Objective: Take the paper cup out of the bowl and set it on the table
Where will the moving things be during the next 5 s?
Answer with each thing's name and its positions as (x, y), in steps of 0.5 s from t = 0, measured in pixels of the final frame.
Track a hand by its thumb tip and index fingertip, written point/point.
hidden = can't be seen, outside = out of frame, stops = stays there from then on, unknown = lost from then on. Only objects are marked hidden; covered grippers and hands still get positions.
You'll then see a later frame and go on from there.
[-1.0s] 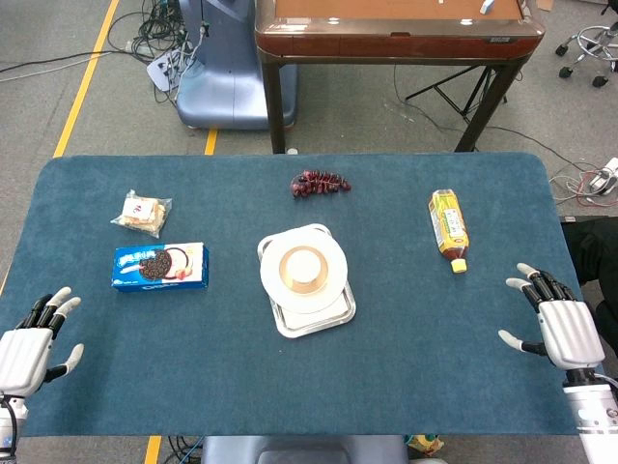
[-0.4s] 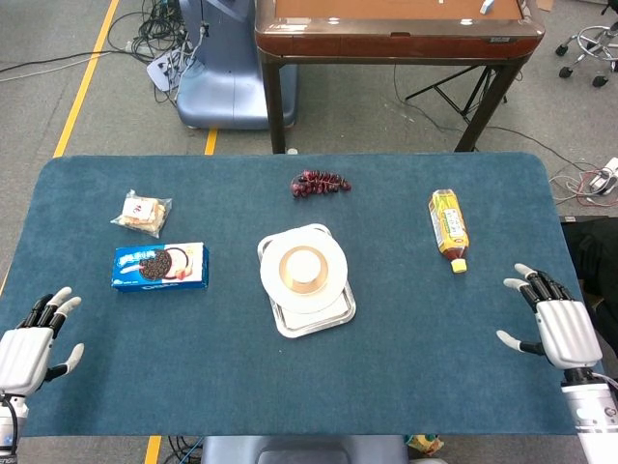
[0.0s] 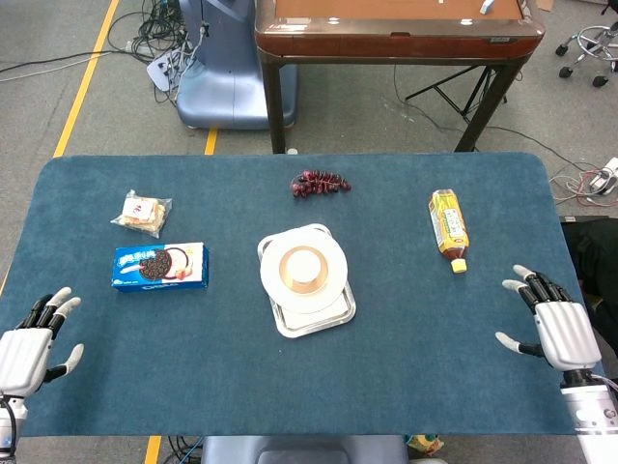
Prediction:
left robot hand: (81, 346)/(78, 300) (77, 346)/(75, 299) (75, 346)/(72, 300) (73, 346)/(70, 301) (74, 347)/(71, 302) (69, 344)/(65, 304) (62, 343)/(59, 309) (58, 342)/(54, 311) (54, 342)/(51, 312) stops
right robot hand: (497, 334)/(504, 283) (488, 322)/(492, 275) (455, 300)/(456, 265) (414, 278)/(413, 250) (381, 264)/(378, 239) (360, 268)/(354, 245) (342, 270)/(330, 248) (330, 272)/(312, 251) (322, 276)/(302, 257) (315, 277)/(297, 260) (314, 277)/(296, 261)

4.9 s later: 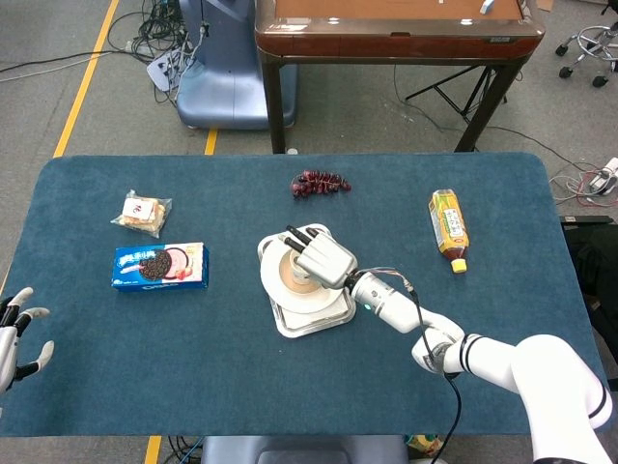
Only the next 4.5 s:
white paper cup: (304, 267) (307, 263) (311, 268) (328, 266) (368, 274) (384, 286) (388, 290) stops
left robot hand: (51, 342)/(47, 312) (50, 342)/(47, 312) (50, 343)/(47, 312) (54, 343)/(51, 312) (61, 344)/(59, 313) (63, 344)/(61, 313) (63, 344)/(61, 313) (63, 345)/(61, 313) (73, 346)/(72, 315) (79, 343)/(79, 312)
right robot hand: (314, 277)/(296, 261) (315, 276)/(295, 261) (315, 281)/(295, 263) (326, 276)/(313, 258) (362, 282)/(354, 265) (376, 293)/(370, 275) (383, 304)/(375, 280) (392, 309)/(384, 281) (433, 304)/(430, 275) (482, 318)/(488, 288)

